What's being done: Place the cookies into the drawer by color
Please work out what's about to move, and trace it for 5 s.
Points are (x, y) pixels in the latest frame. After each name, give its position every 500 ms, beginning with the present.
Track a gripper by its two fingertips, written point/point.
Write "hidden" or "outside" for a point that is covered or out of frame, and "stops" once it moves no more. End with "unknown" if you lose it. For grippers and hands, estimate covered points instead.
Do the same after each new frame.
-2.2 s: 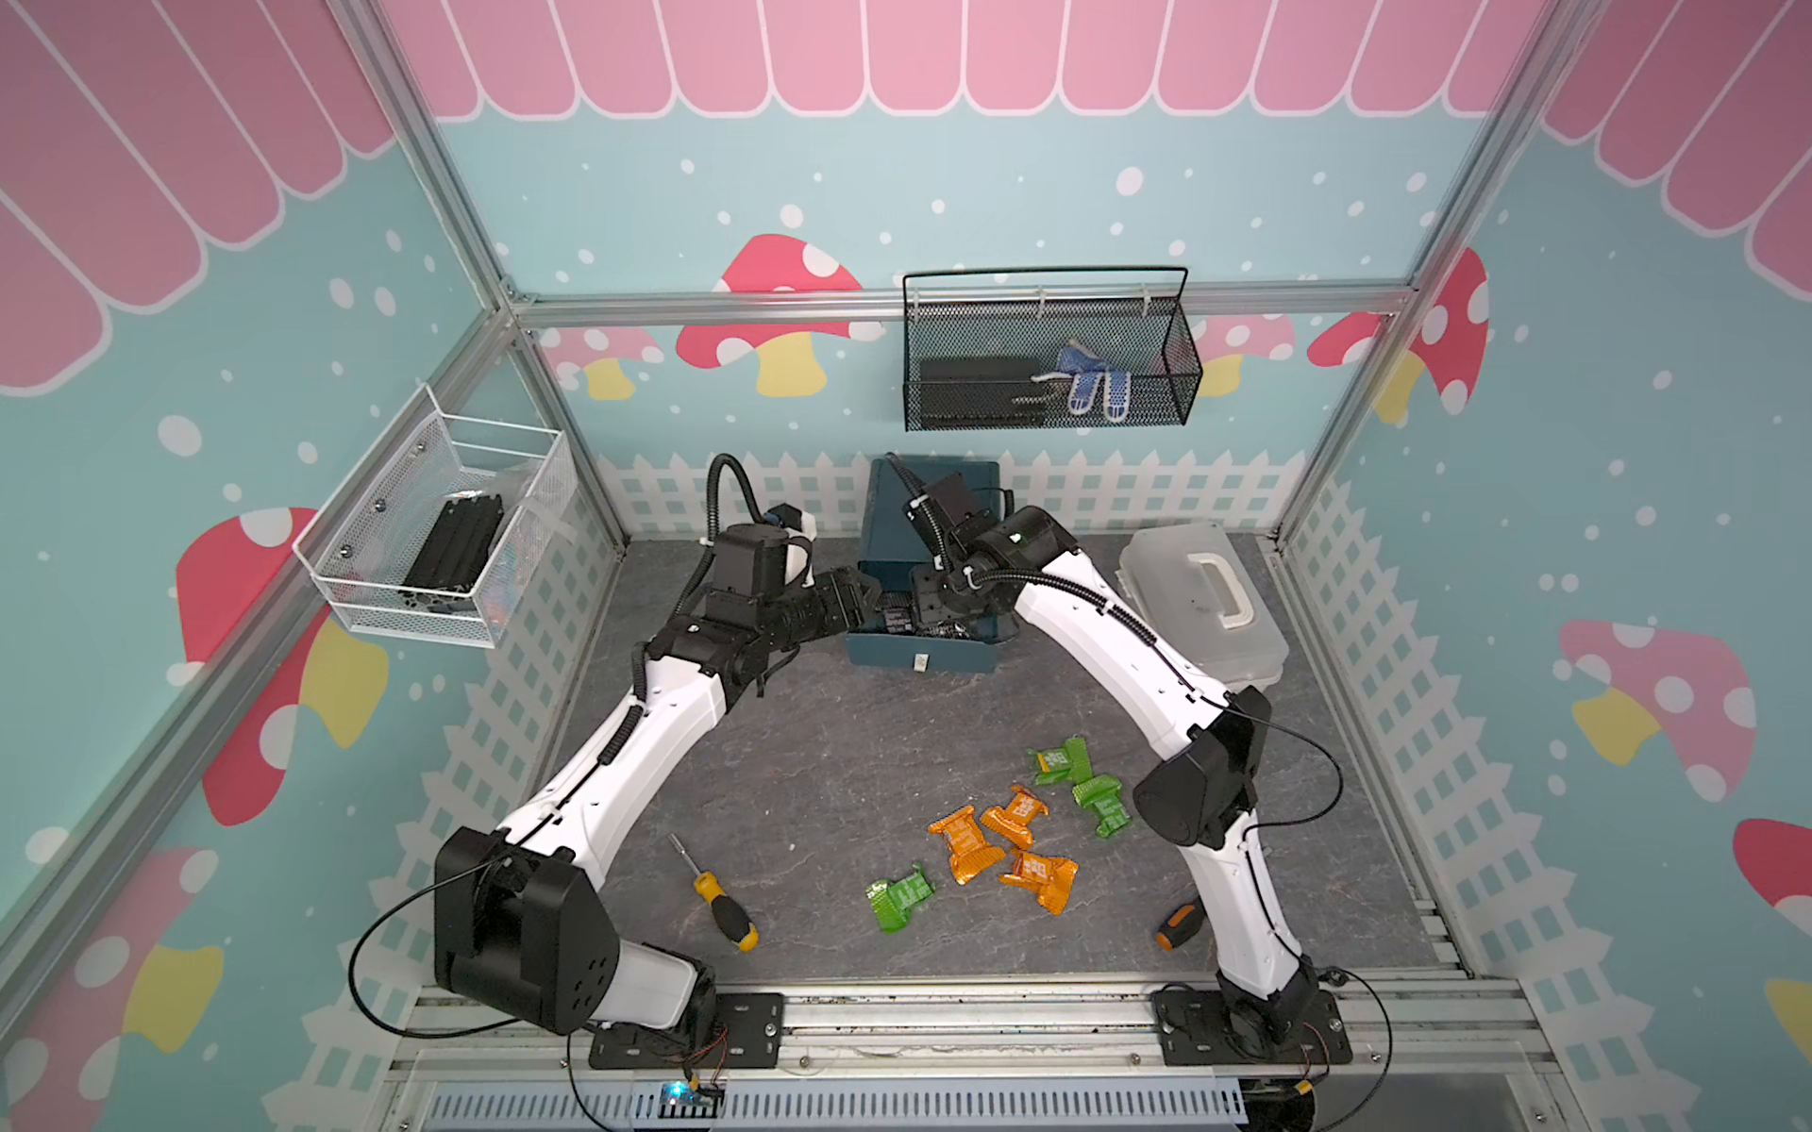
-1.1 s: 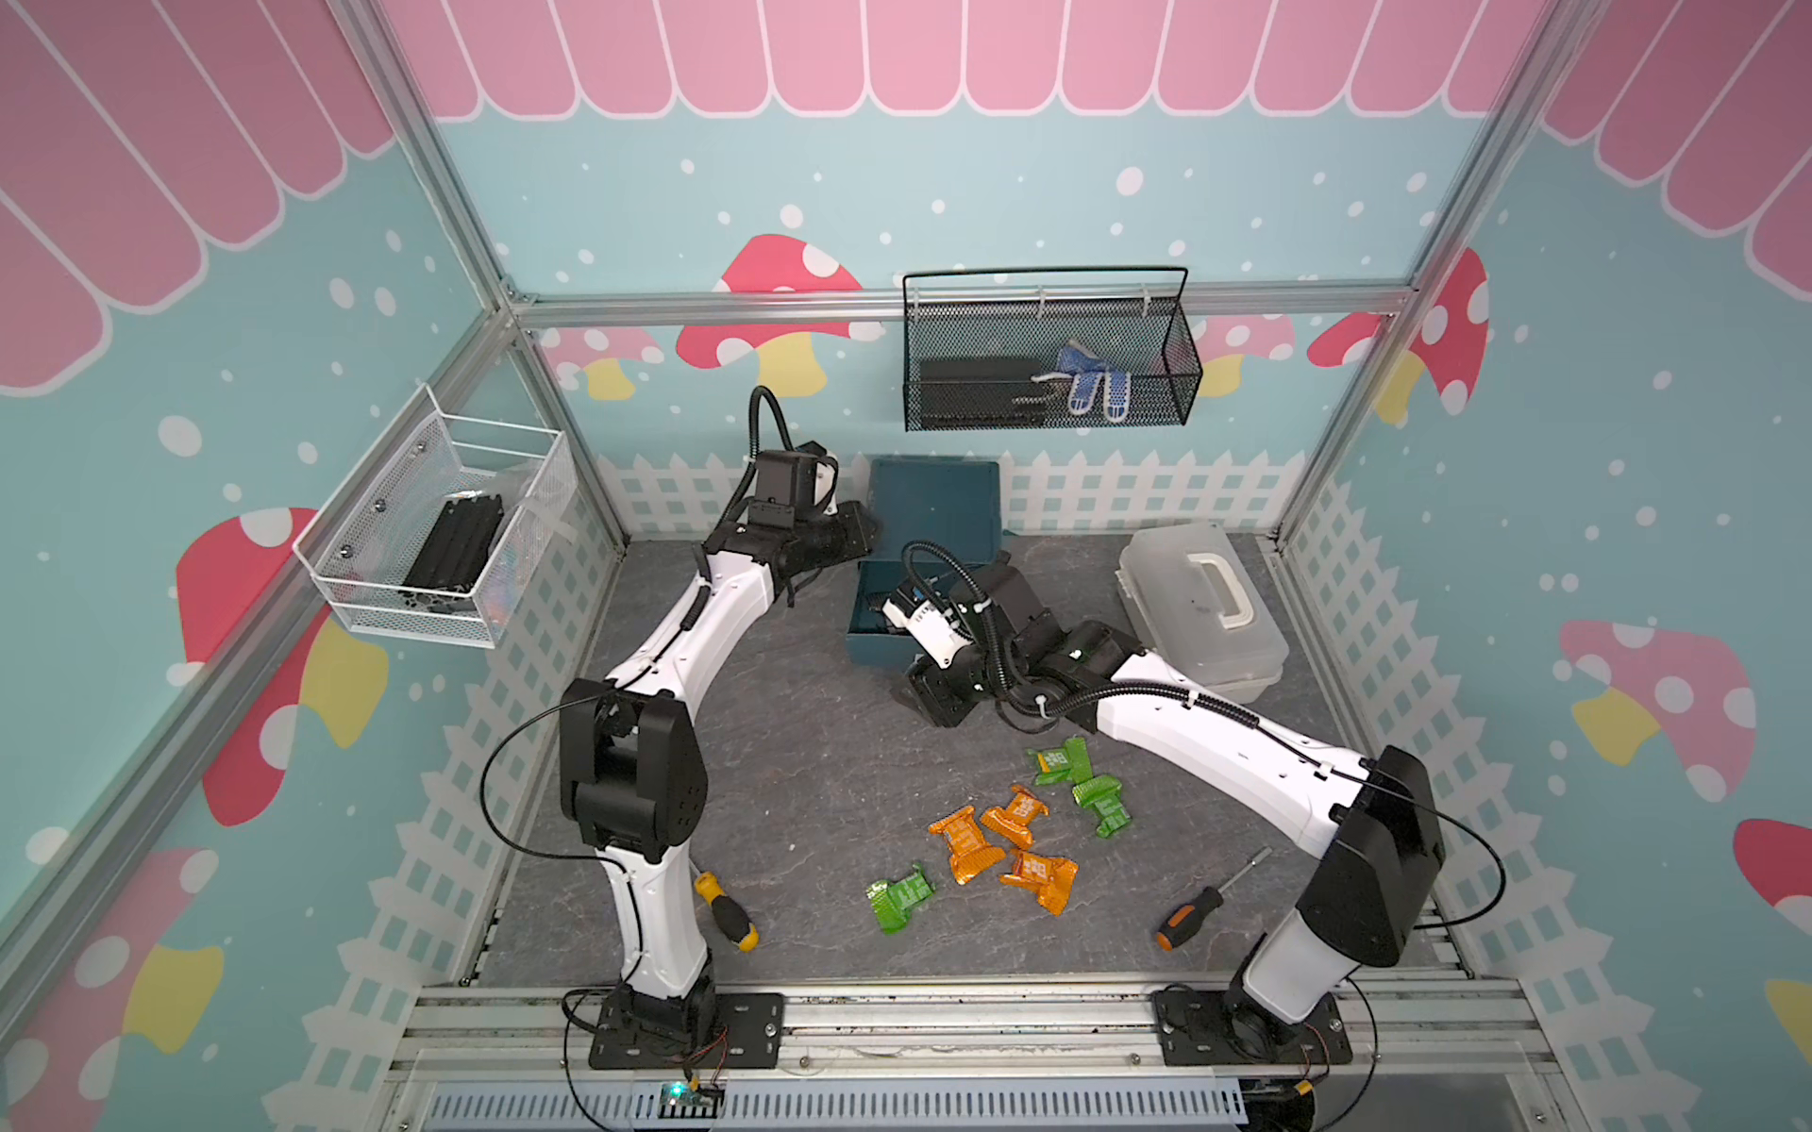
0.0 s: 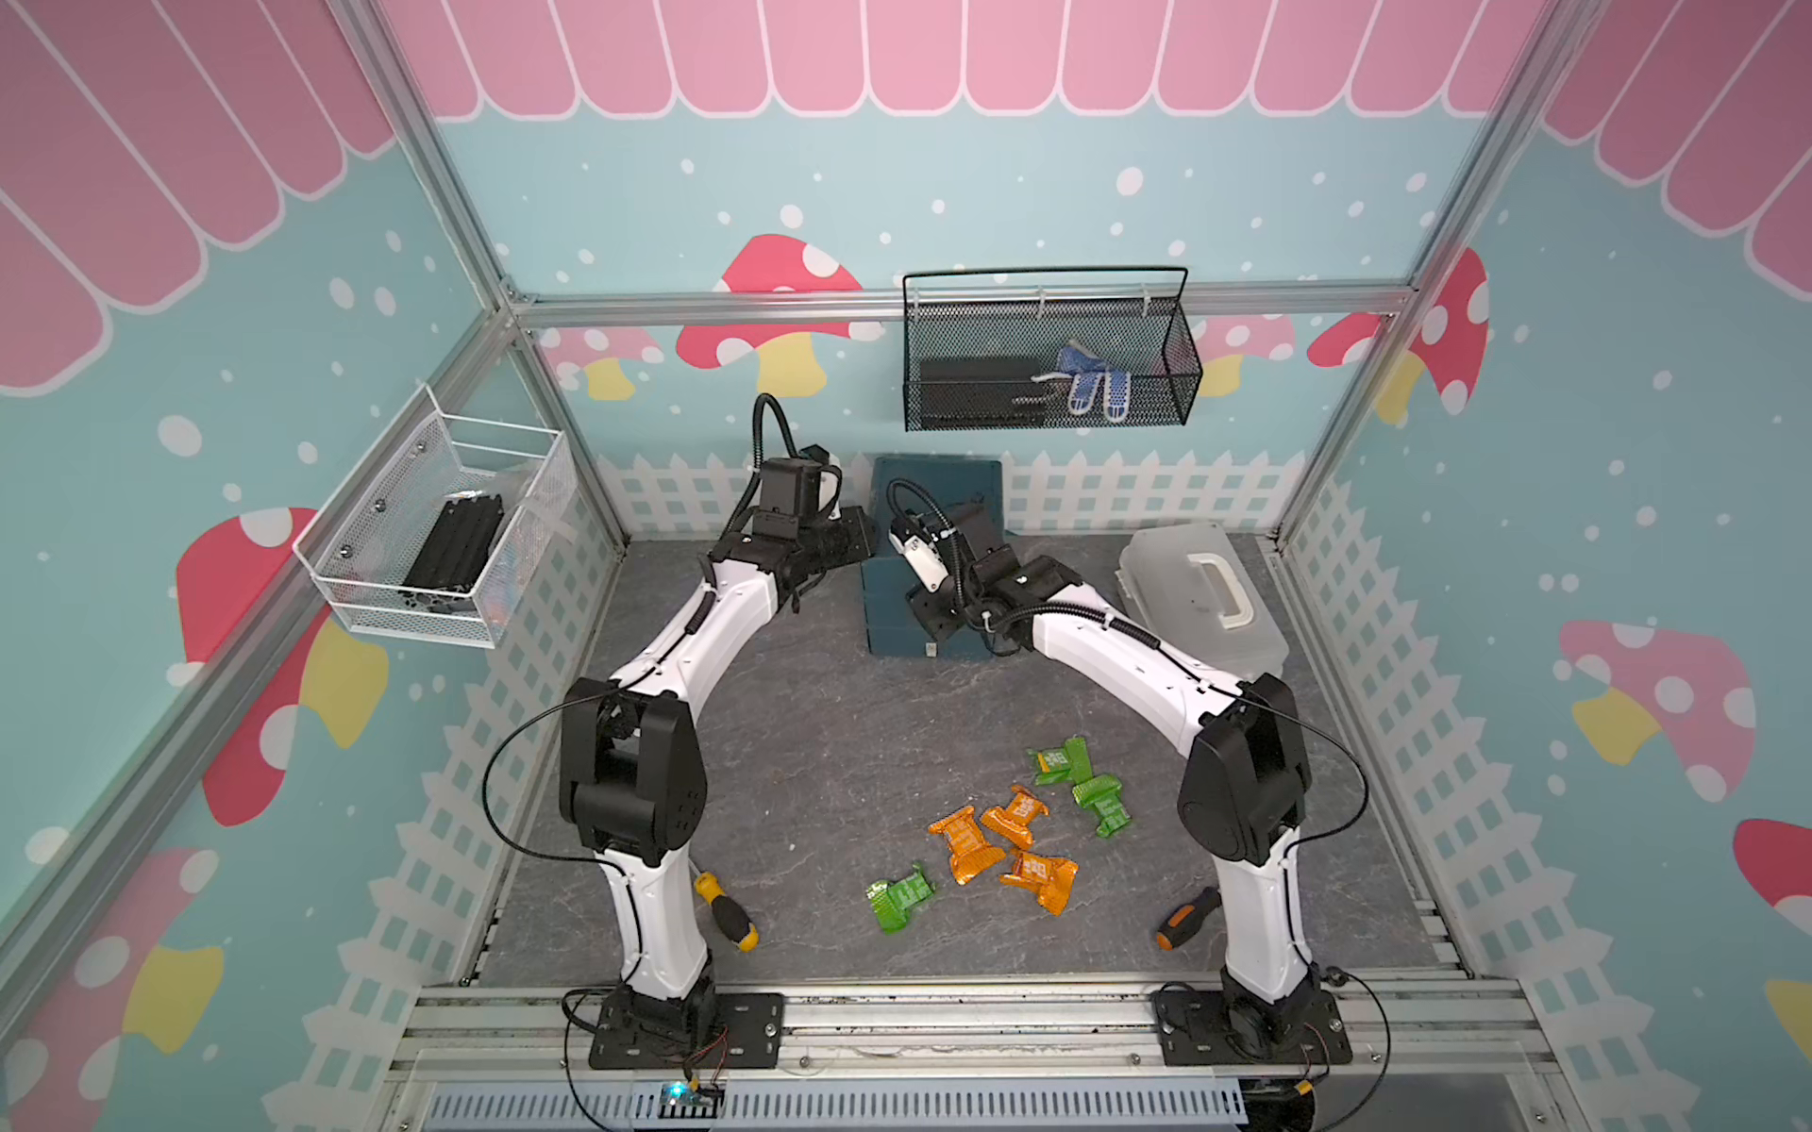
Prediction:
left gripper: (872, 524)/(872, 546) (888, 524)/(888, 546) (886, 559)/(892, 584) (882, 619)/(895, 642) (915, 629)/(927, 647) (923, 621)/(937, 636) (925, 615)/(937, 629) (928, 614)/(939, 624) (929, 616)/(938, 625) (926, 640)/(934, 648) (920, 691)/(929, 699)
right gripper: (917, 617)/(932, 631) (927, 627)/(942, 641) (958, 586)/(969, 606) (970, 538)/(978, 562) stops

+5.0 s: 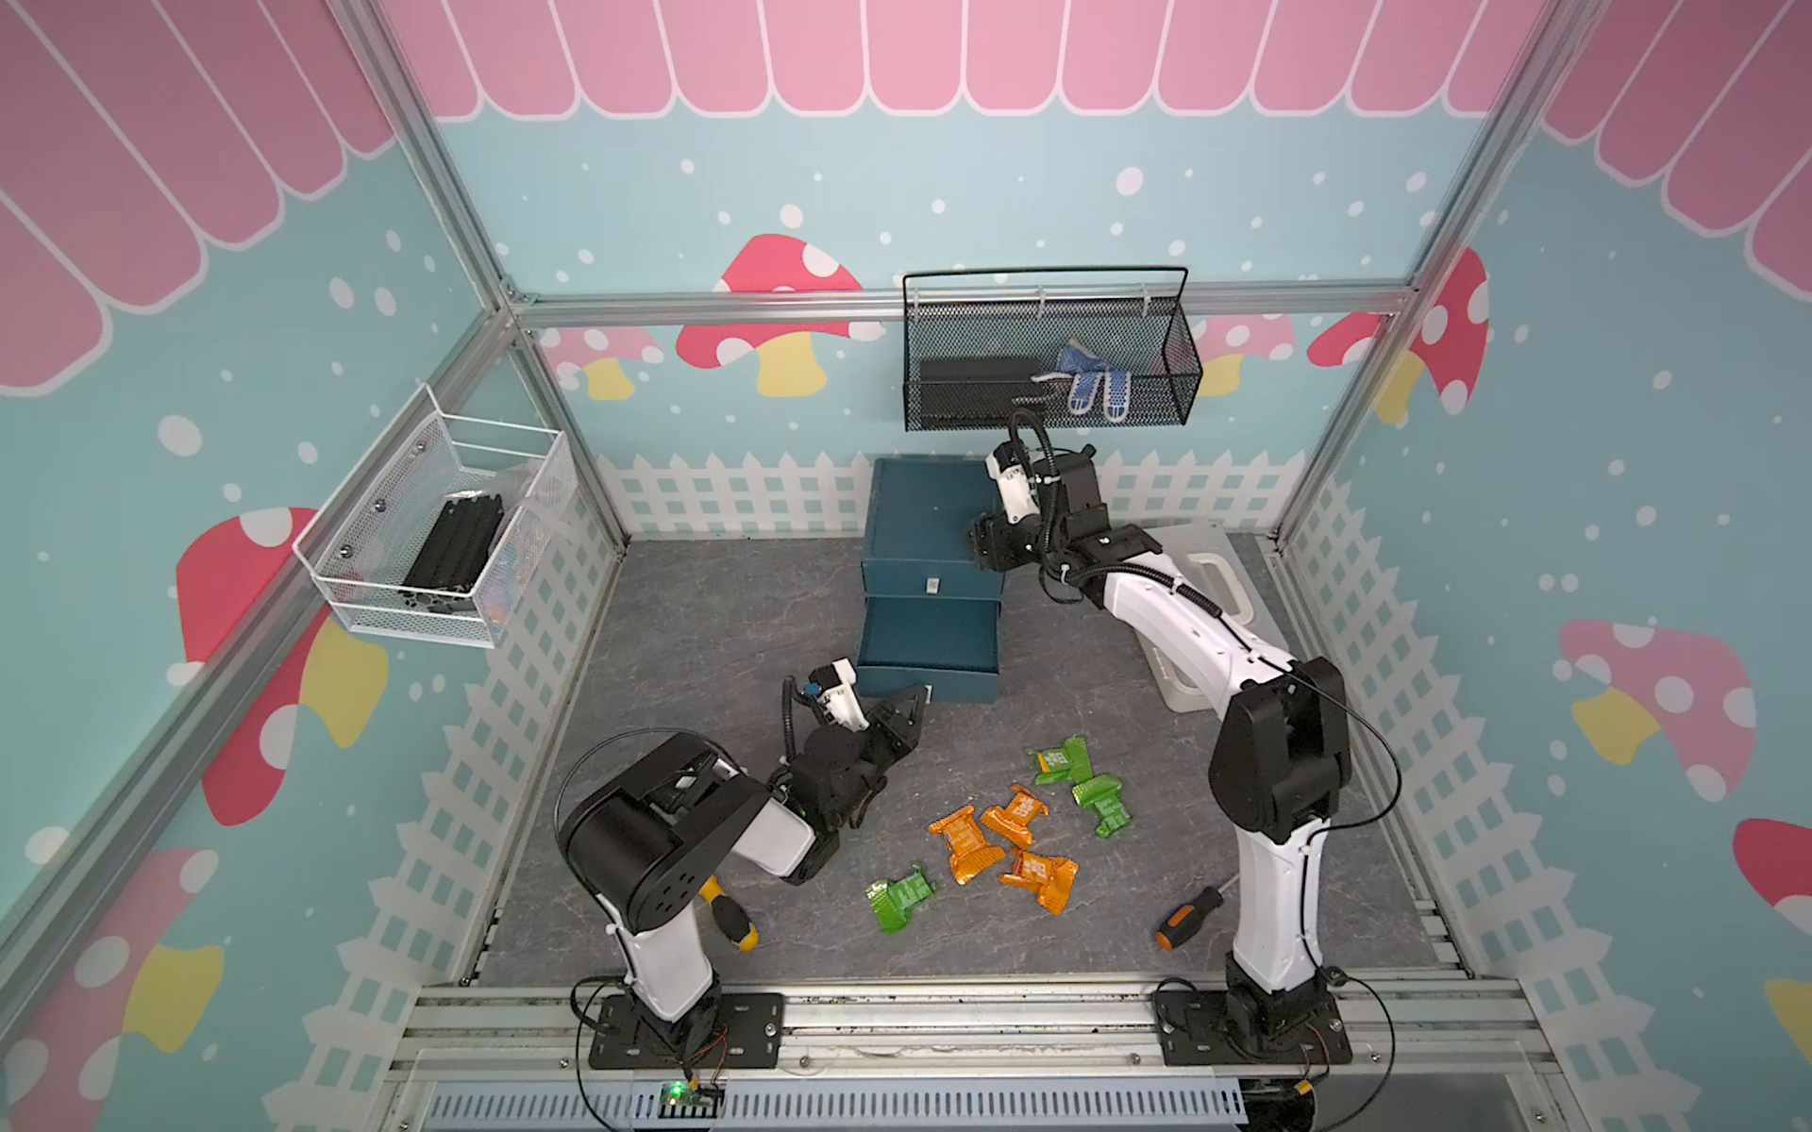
left gripper: (920, 691)/(929, 699) (920, 702)/(932, 710) (920, 700)/(933, 714) (919, 706)/(932, 724) (918, 718)/(929, 739) (919, 730)/(927, 753) (930, 744)/(931, 769) (929, 746)/(930, 770) (926, 744)/(929, 767) (919, 737)/(923, 760) (888, 716)/(893, 739)
right gripper: (971, 532)/(980, 558) (971, 532)/(980, 558) (967, 532)/(976, 558) (978, 557)/(987, 582) (999, 598)/(1010, 624) (1019, 645)/(1031, 670) (1033, 714)/(1045, 737) (1035, 742)/(1048, 764) (1034, 758)/(1048, 777) (1039, 751)/(1048, 765) (1041, 712)/(1050, 726)

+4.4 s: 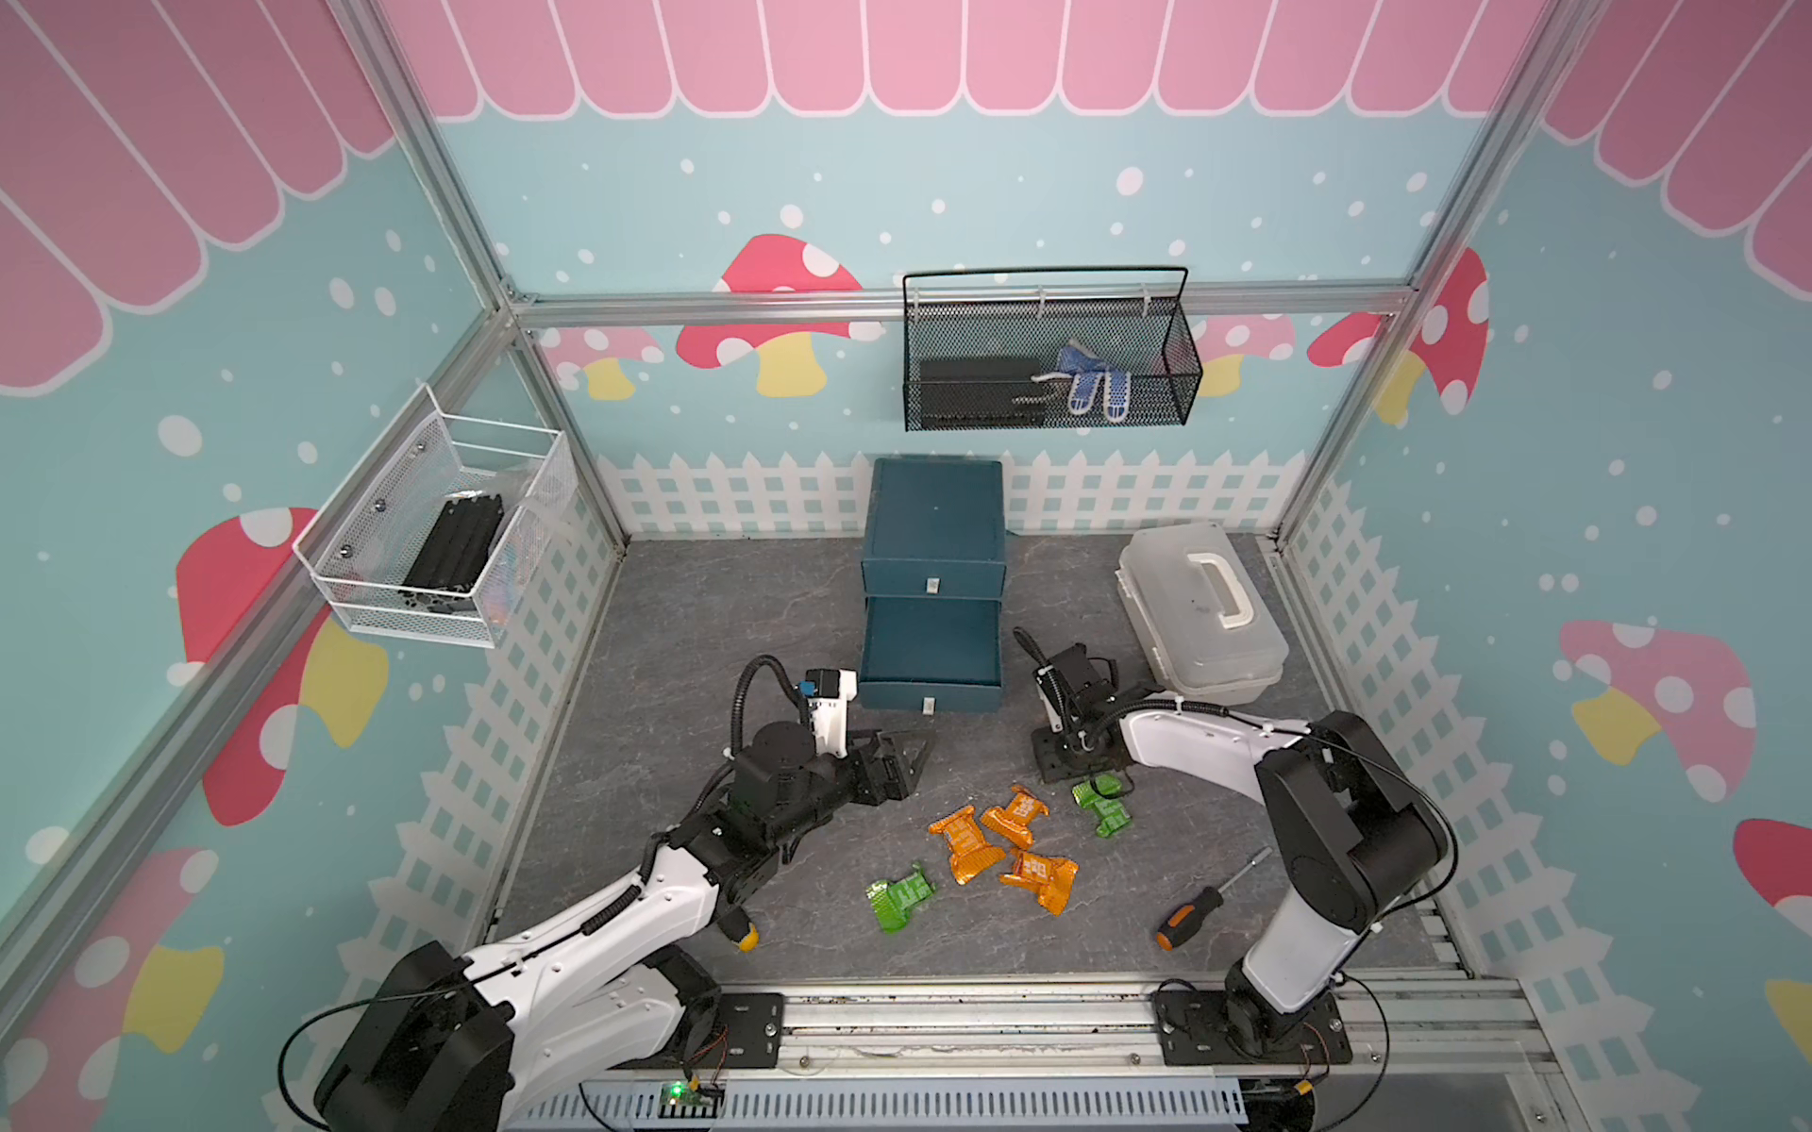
green cookie packet: hidden hidden hidden (939, 631) (901, 642) hidden hidden (903, 659) stops
left gripper: (926, 741)/(929, 764) (894, 720)/(899, 743) (864, 694)/(871, 716) (847, 668)/(855, 691) (847, 662)/(855, 685) (850, 659)/(858, 682) (852, 657)/(861, 679) (849, 660)/(858, 682) (886, 680)/(891, 703) (953, 725)/(953, 748) (987, 756)/(984, 778)
right gripper: (1039, 758)/(1048, 773) (1041, 720)/(1049, 734) (1007, 670)/(1016, 684) (931, 628)/(943, 642) (896, 639)/(907, 652) (893, 650)/(906, 662) (891, 655)/(907, 669) (891, 645)/(910, 662) (940, 667)/(959, 685) (1028, 745)/(1043, 766) (1072, 794)/(1087, 818)

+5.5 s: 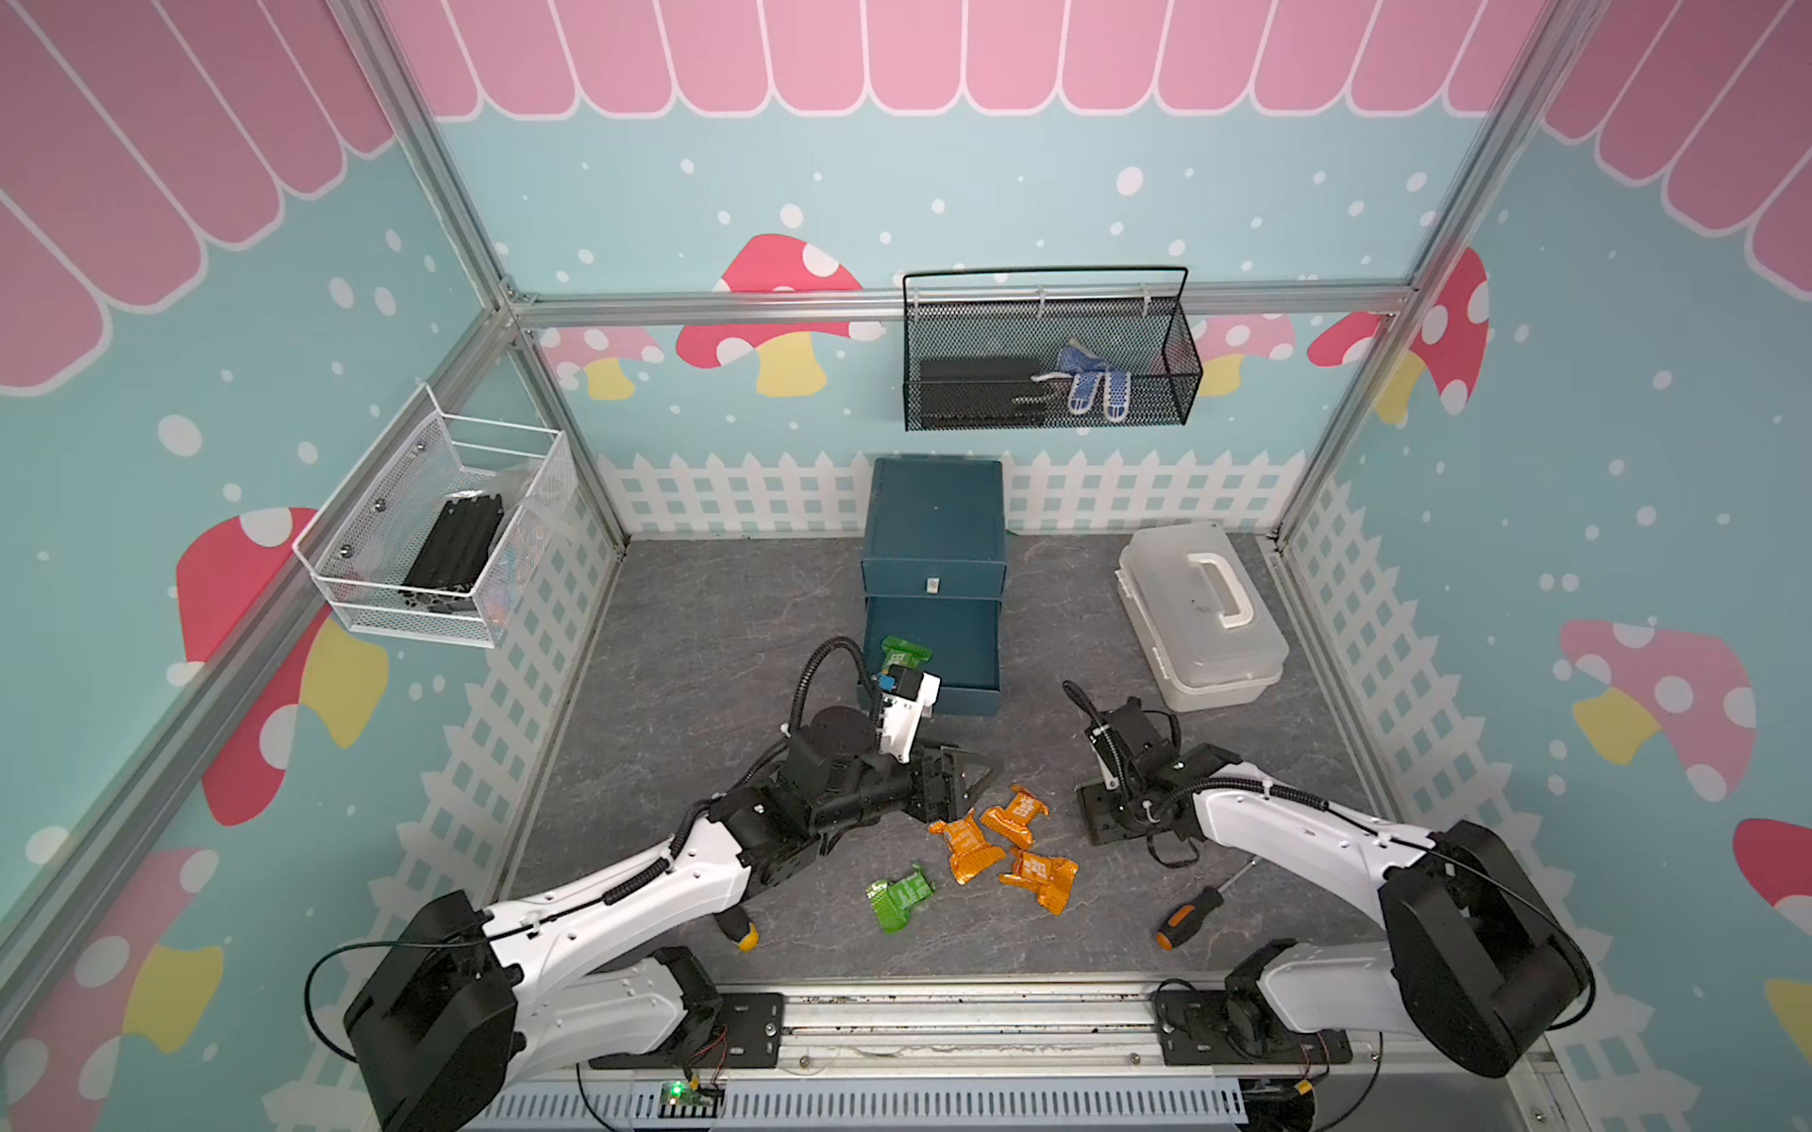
green cookie packet: (1101, 807) (1096, 801) hidden hidden (1090, 727) (1004, 680) (922, 638) (917, 649) stops
left gripper: (997, 767)/(994, 787) (991, 761)/(988, 781) (999, 770)/(997, 790) (997, 767)/(994, 787) (946, 727)/(943, 753) (915, 704)/(915, 728) (887, 682)/(889, 704) (891, 679)/(894, 702) (892, 679)/(895, 702) (890, 679)/(892, 702) (878, 693)/(882, 715)
right gripper: (1082, 804)/(1096, 829) (1082, 804)/(1093, 826) (1079, 807)/(1087, 824) (1082, 804)/(1090, 821) (1084, 736)/(1096, 753) (997, 686)/(1009, 700) (914, 640)/(928, 652) (907, 652)/(923, 662) (905, 655)/(924, 666) (901, 649)/(924, 663) (912, 682)/(935, 697)

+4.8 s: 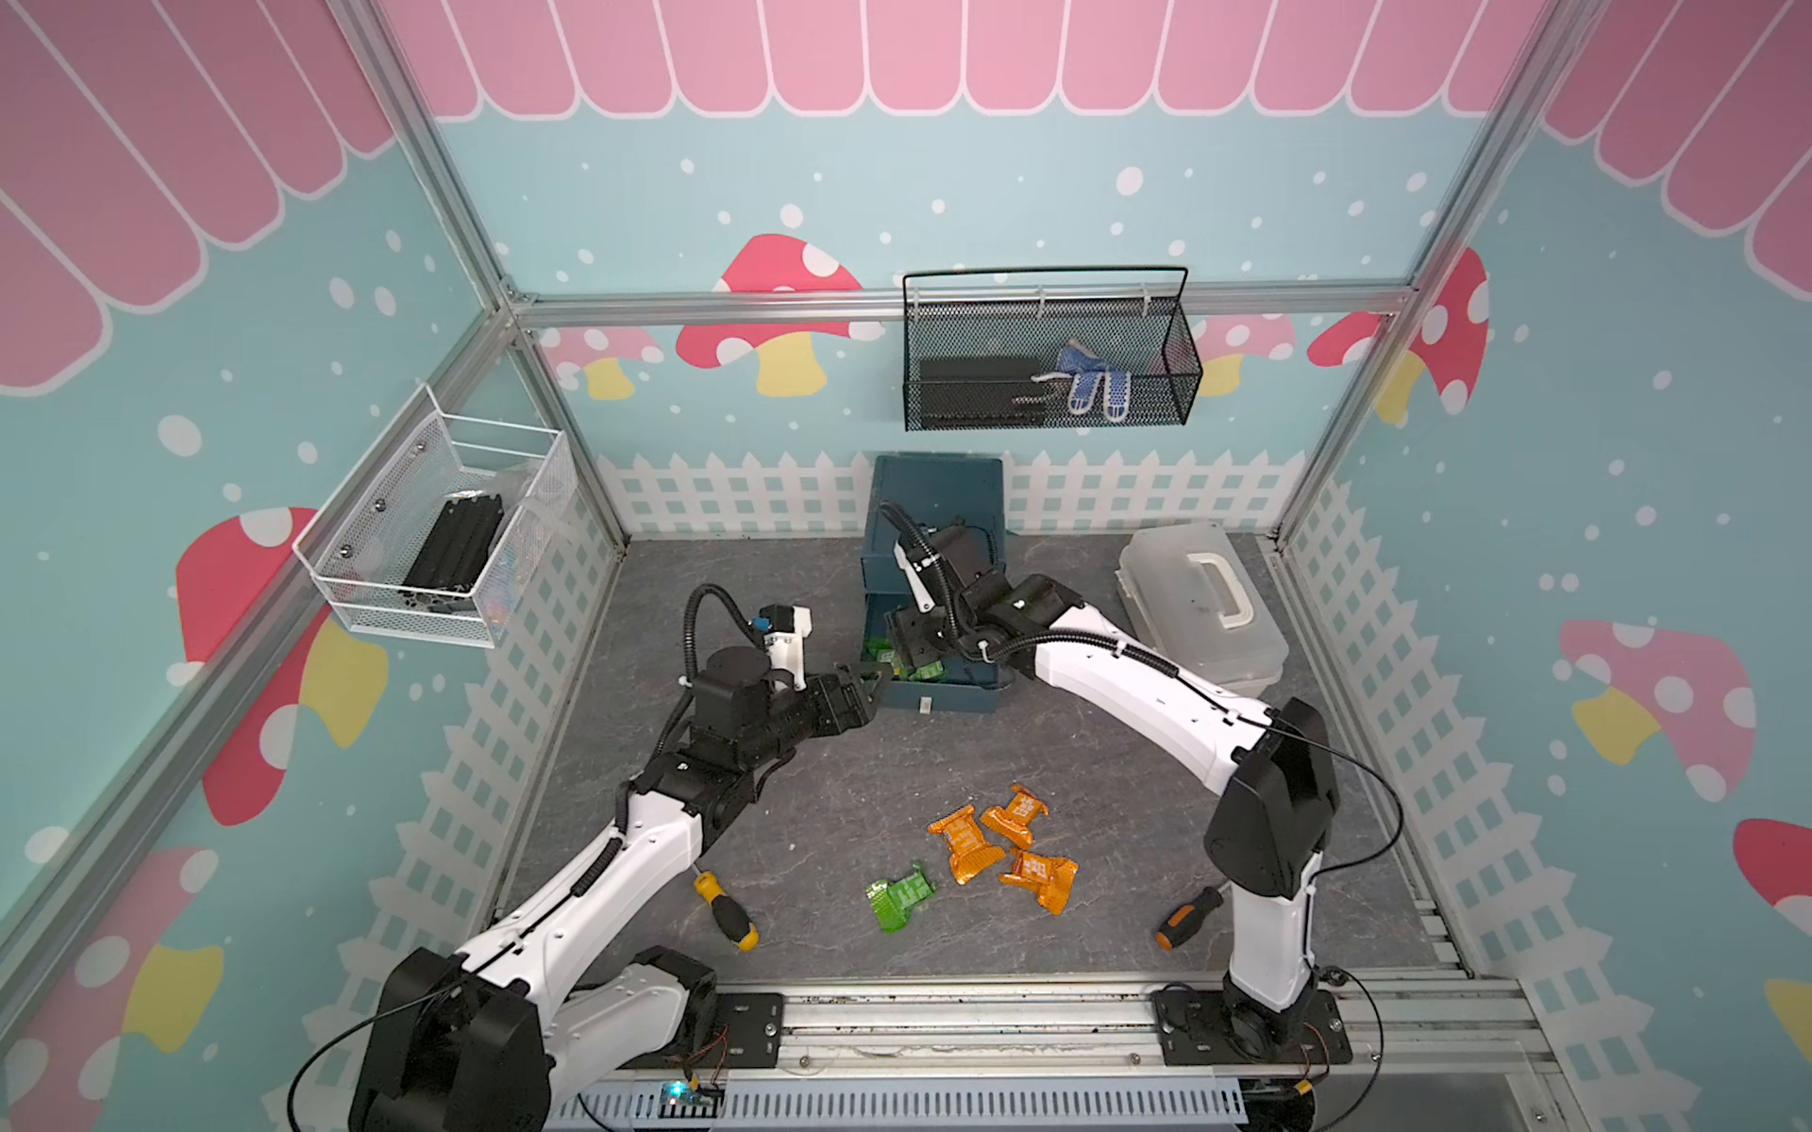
left gripper: (886, 679)/(889, 702) (866, 713)/(872, 736) (860, 730)/(867, 753) (854, 748)/(862, 770) stops
right gripper: (897, 642)/(920, 657) (934, 741)/(957, 758) (926, 788)/(949, 807) (918, 834)/(941, 855) (910, 872)/(932, 896) (903, 876)/(922, 903) (897, 881)/(914, 908) (897, 885)/(910, 910) (897, 892)/(906, 914) (896, 879)/(904, 900) (895, 864)/(904, 884)

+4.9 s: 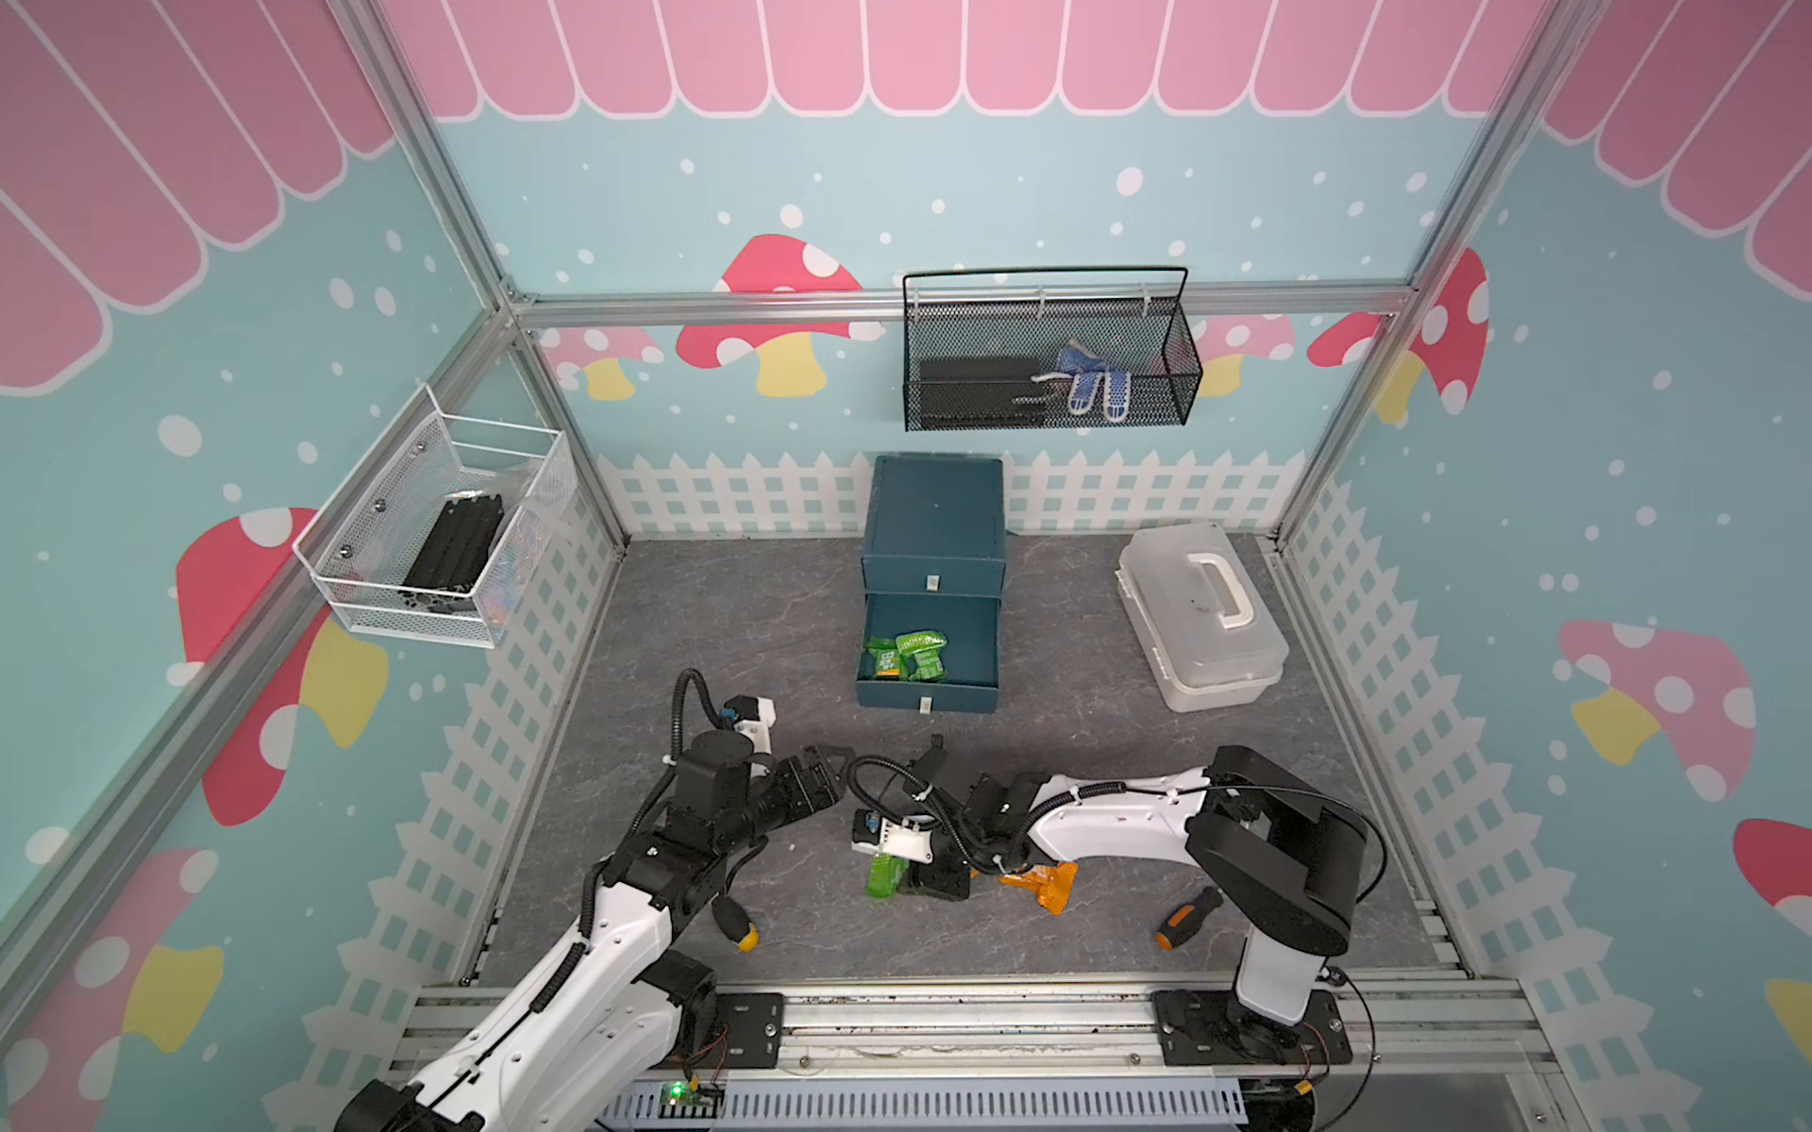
green cookie packet: (886, 872) (889, 846) (889, 846) (889, 846) (889, 846) (887, 842) (900, 773) (942, 651) (949, 630) (944, 647) (938, 653)
left gripper: (844, 758)/(852, 781) (849, 730)/(858, 753) (847, 718)/(856, 741) (851, 718)/(860, 741) (850, 719)/(858, 741) (847, 719)/(856, 741) (847, 703)/(855, 726) (869, 663)/(875, 685) (895, 654)/(899, 676) (909, 654)/(912, 676) (912, 654)/(915, 676)
right gripper: (895, 869)/(903, 889) (895, 846)/(906, 866) (895, 851)/(908, 875) (895, 852)/(907, 875) (895, 847)/(904, 868) (892, 844)/(901, 861) (905, 778)/(916, 795) (938, 659)/(952, 672) (943, 636)/(957, 645) (938, 648)/(952, 657) (930, 653)/(947, 662)

